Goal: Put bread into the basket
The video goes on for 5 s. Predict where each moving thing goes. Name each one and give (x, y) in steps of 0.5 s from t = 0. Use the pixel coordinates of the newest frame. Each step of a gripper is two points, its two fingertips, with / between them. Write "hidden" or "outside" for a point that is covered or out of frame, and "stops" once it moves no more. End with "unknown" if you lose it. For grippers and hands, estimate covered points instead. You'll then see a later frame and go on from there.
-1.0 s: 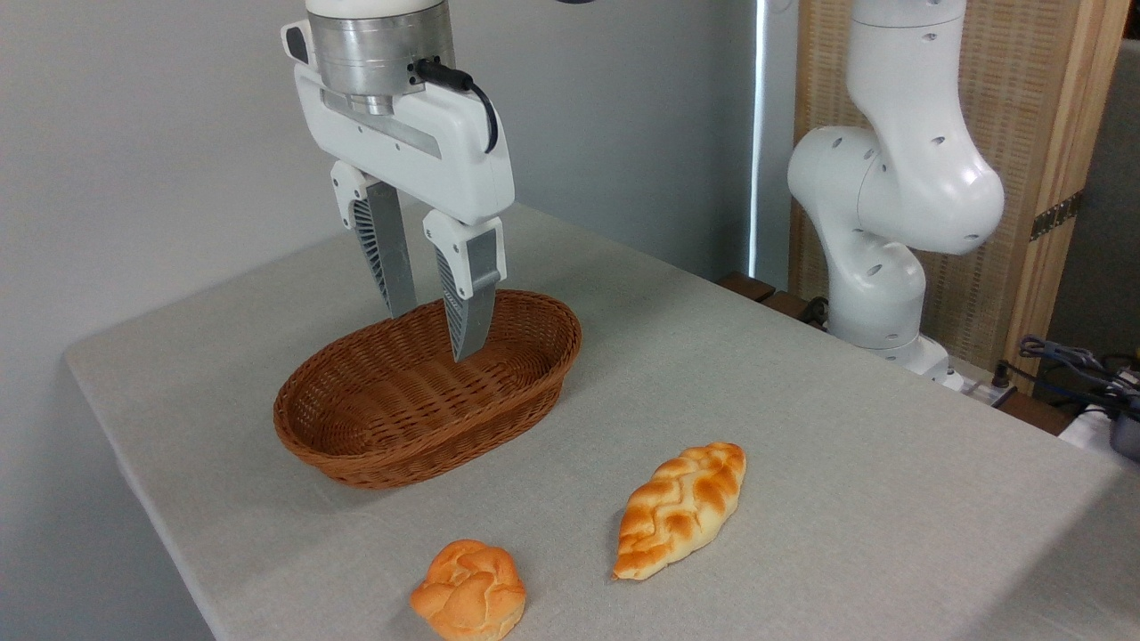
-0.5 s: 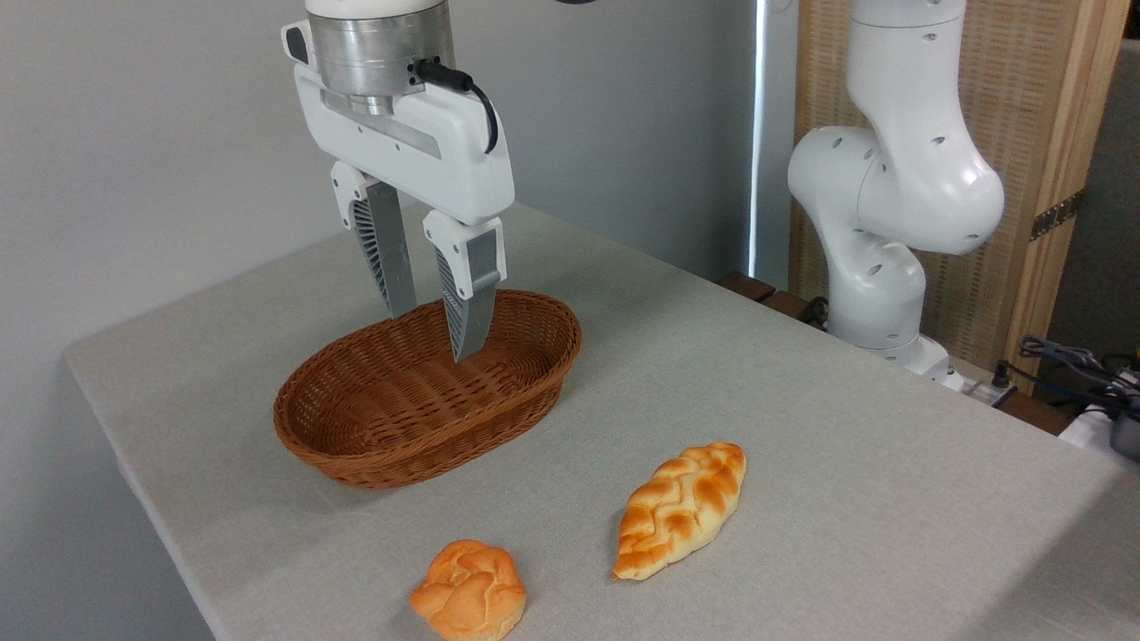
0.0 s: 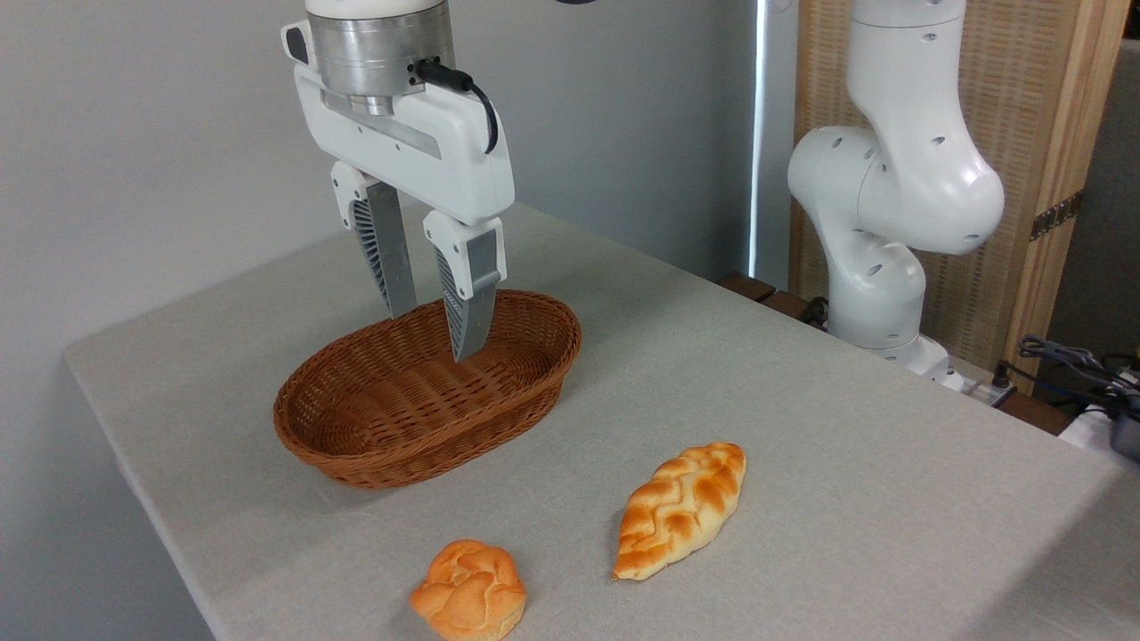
long braided bread: (680, 509) (680, 509) (680, 509) (680, 509) (680, 509) (680, 509) (680, 509) (677, 509) (668, 504) (631, 476) (483, 388)
robot gripper: (403, 315)/(465, 358) (415, 324)/(483, 367) (547, 337)/(622, 379) (634, 429)/(712, 475) (649, 447)/(725, 496) (658, 468)/(731, 516) (661, 486)/(731, 532) (663, 487)/(722, 532) (658, 483)/(707, 524) (628, 457)/(661, 483) (477, 367)/(508, 390)

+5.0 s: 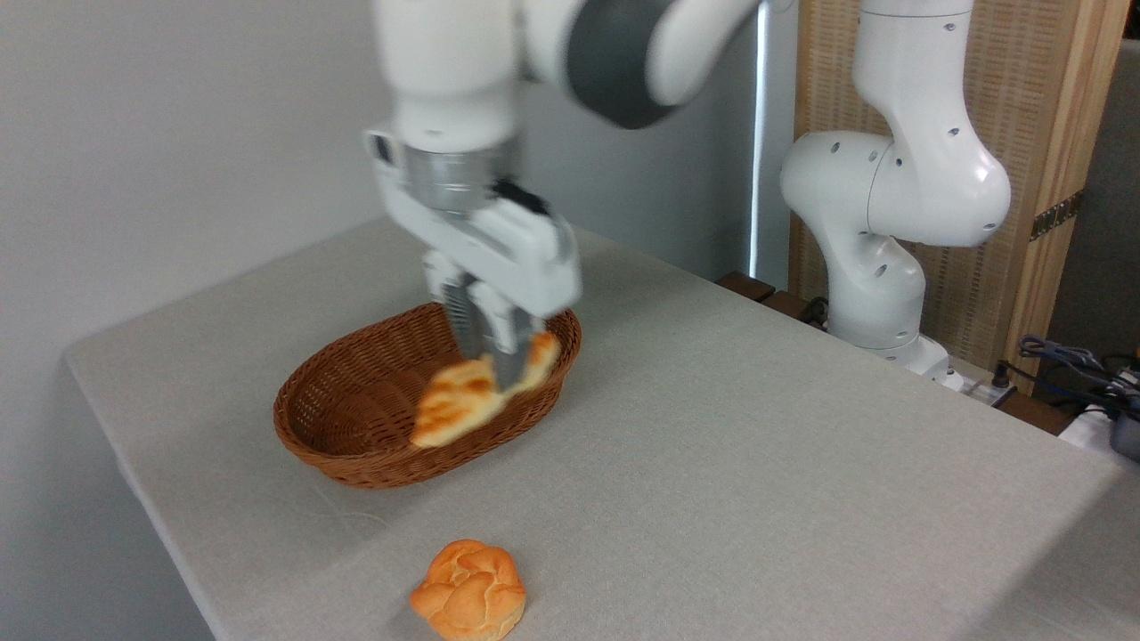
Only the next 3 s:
long braided bread: (483, 388) (392, 351) (404, 370) (421, 393) (435, 411) stops
robot gripper: (477, 367)/(508, 390) (392, 335)/(411, 353) (401, 353)/(426, 374) (378, 339)/(419, 371) (366, 323)/(420, 365) (395, 302)/(455, 346) (407, 295)/(467, 338)

